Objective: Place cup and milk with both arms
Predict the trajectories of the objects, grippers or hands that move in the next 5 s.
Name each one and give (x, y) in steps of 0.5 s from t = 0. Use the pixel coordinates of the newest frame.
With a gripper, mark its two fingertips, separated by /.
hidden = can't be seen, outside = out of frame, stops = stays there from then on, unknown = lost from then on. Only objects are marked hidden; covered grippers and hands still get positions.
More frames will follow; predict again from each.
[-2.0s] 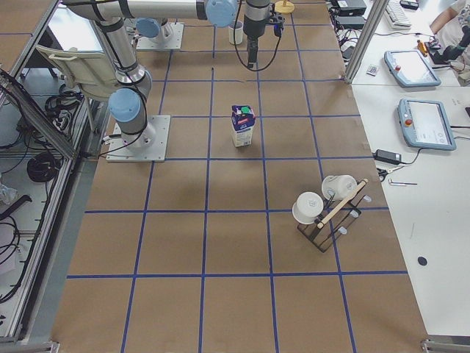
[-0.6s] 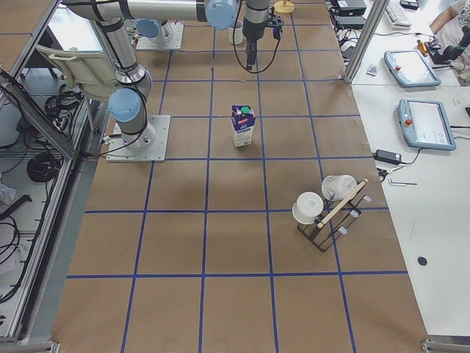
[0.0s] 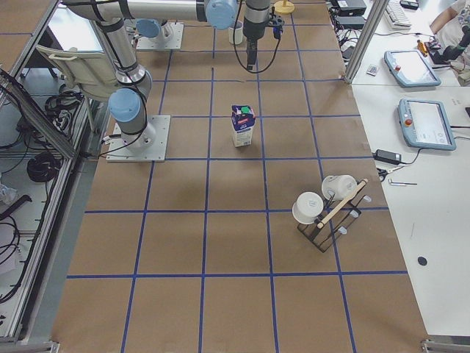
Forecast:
white cup: (236, 33) (236, 33) (236, 33) (236, 33) hidden hidden hidden (242, 27) (253, 40) (267, 56) (275, 66)
left gripper: (250, 71)/(250, 64) (251, 76)/(251, 69) (251, 81)/(251, 74) (252, 87)/(252, 80) (251, 98)/(251, 90) (251, 109)/(250, 100) (249, 116)/(248, 107) (247, 120)/(246, 111) (245, 121)/(245, 112) (244, 120)/(244, 112) (247, 117)/(246, 110)
right gripper: outside outside outside outside outside (236, 26)/(236, 21) (238, 26)/(238, 21) (241, 26)/(241, 21) (253, 38)/(253, 34) (268, 54)/(268, 49) (276, 61)/(276, 56)

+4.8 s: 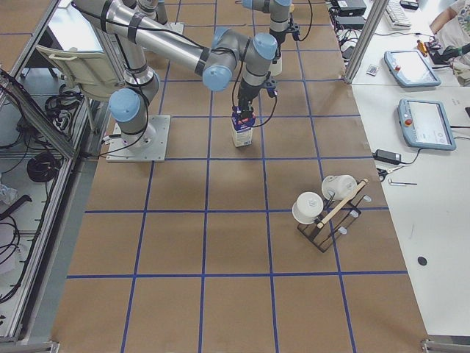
blue and white milk carton: (243, 126) (250, 123) (257, 120) (265, 115) (273, 100) (279, 86) (282, 81) (283, 79) stops
white cup: (275, 65) (275, 69) (276, 72) stops
left gripper: (244, 119)/(243, 112) (250, 114)/(250, 107) (257, 109)/(257, 103) (264, 103)/(264, 98) (273, 87)/(273, 82) (280, 74)/(280, 69) (282, 70)/(282, 65) (283, 68)/(283, 62) (283, 67)/(283, 62) (283, 67)/(283, 61) (275, 67)/(275, 61)
right gripper: (275, 63)/(275, 58) (277, 59)/(277, 54) (278, 55)/(278, 50) (279, 51)/(279, 46) outside outside outside outside outside outside outside

